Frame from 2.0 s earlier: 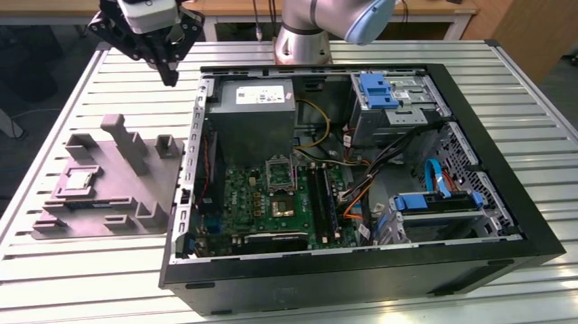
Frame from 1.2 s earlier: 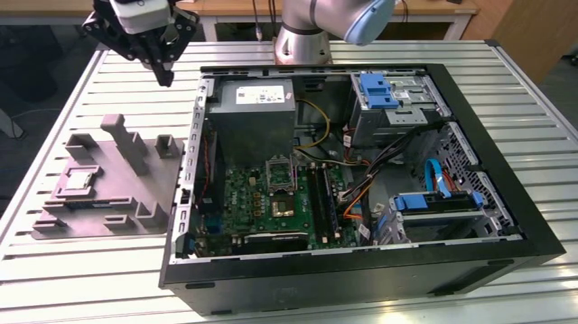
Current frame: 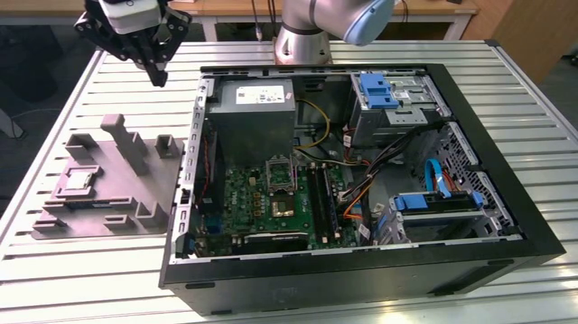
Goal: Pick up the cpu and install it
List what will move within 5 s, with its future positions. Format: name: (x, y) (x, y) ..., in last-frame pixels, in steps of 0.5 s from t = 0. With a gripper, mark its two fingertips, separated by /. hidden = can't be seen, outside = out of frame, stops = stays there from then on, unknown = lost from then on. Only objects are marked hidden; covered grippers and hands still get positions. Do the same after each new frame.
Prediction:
gripper: (162, 89)/(162, 89) (160, 89)/(160, 89) (158, 89)/(158, 89) (157, 90)/(156, 90) (155, 90)/(154, 90) (153, 90)/(153, 90) (152, 90)/(151, 90) (150, 90)/(150, 90) stops

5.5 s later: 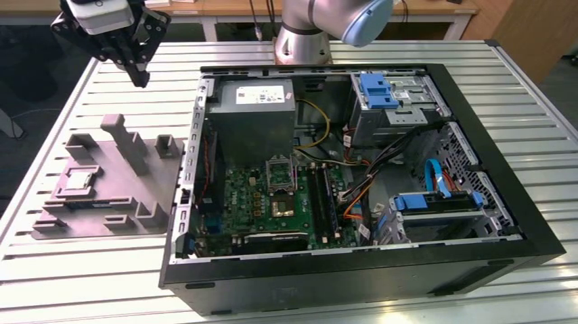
gripper: (145, 90)/(144, 90) (143, 90)/(142, 90) (141, 90)/(140, 90) (138, 91)/(138, 91) (136, 91)/(136, 91) (134, 91)/(134, 91) (132, 91)/(131, 91) (130, 91)/(129, 91) (127, 91)/(126, 91) (120, 92)/(119, 92) (113, 91)/(112, 91)

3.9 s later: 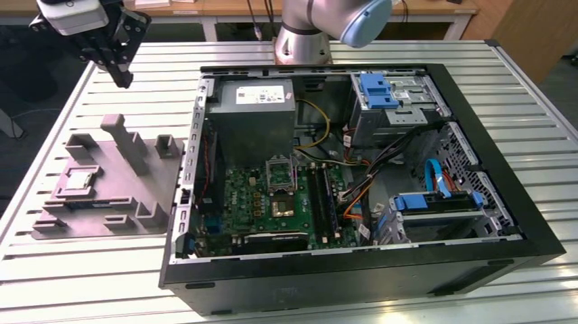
gripper: (127, 91)/(127, 91) (122, 92)/(121, 92) (114, 91)/(113, 91) (109, 92)/(108, 92) (106, 92)/(105, 92) (104, 92)/(104, 92) (103, 92)/(103, 92) (100, 92)/(99, 92) (99, 92)/(99, 92) (97, 92)/(96, 92) (86, 93)/(86, 93)

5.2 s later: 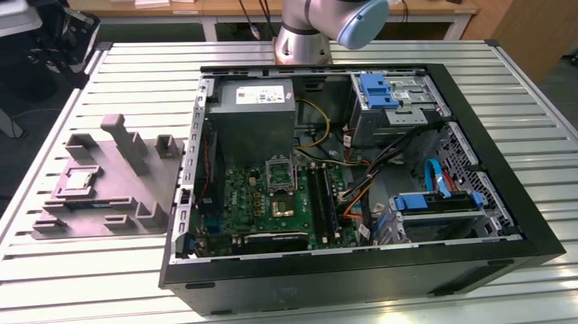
gripper: (82, 93)/(82, 93) (73, 94)/(72, 94) (67, 94)/(67, 94) (67, 94)/(66, 94) (65, 94)/(65, 94) (64, 94)/(63, 94) (62, 94)/(61, 94) (59, 95)/(59, 95) (58, 95)/(57, 95) stops

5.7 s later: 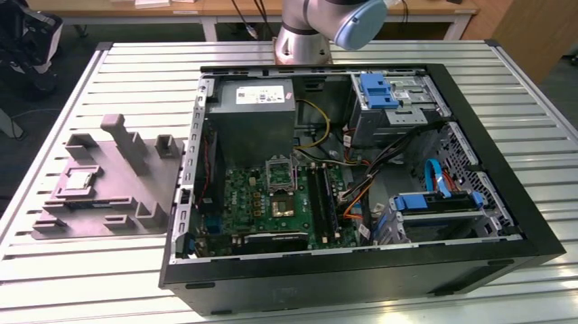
gripper: (53, 95)/(52, 95) (51, 95)/(50, 95) (45, 96)/(44, 96) (36, 96)/(36, 96) (27, 97)/(27, 97) (18, 97)/(18, 97) (13, 98)/(13, 98) (13, 98)/(13, 98) (13, 98)/(12, 98) (14, 98)/(12, 98) (21, 98)/(4, 98)

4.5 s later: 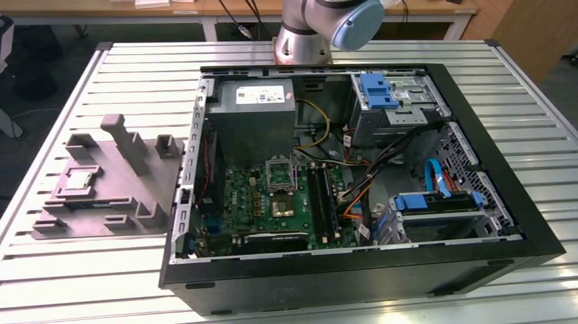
gripper: (14, 98)/(12, 98) (21, 98)/(4, 98) (26, 97)/outside (30, 95)/outside (30, 95)/outside (29, 96)/outside (29, 97)/outside (31, 98)/outside (31, 99)/outside stops

